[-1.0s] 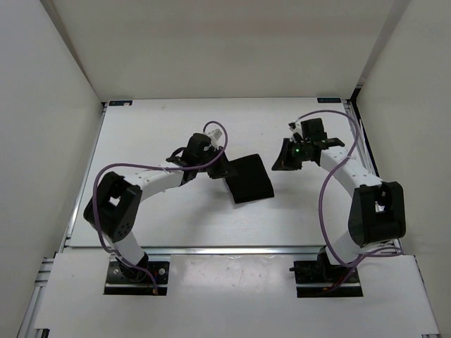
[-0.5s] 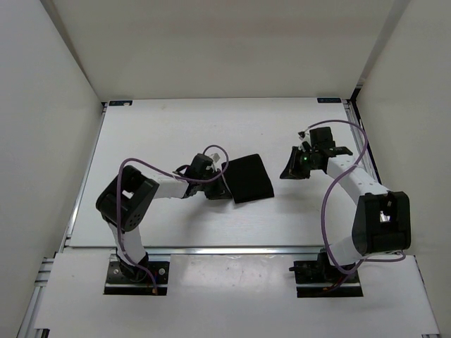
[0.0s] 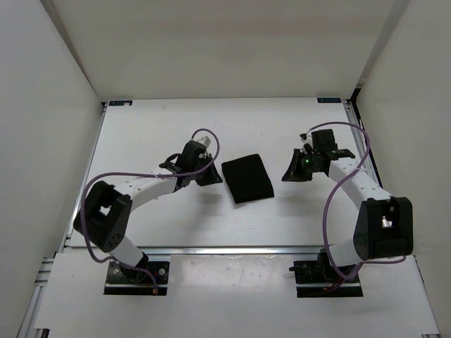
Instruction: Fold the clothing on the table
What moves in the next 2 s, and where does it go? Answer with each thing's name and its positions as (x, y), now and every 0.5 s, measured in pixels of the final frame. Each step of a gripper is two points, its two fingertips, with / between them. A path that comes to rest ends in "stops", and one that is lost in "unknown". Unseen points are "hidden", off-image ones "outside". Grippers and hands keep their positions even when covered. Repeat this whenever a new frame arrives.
robot's left gripper: (222, 181)/(222, 181) (229, 198)/(229, 198) (223, 188)/(223, 188) (234, 190)/(234, 190) (231, 193)/(231, 193)

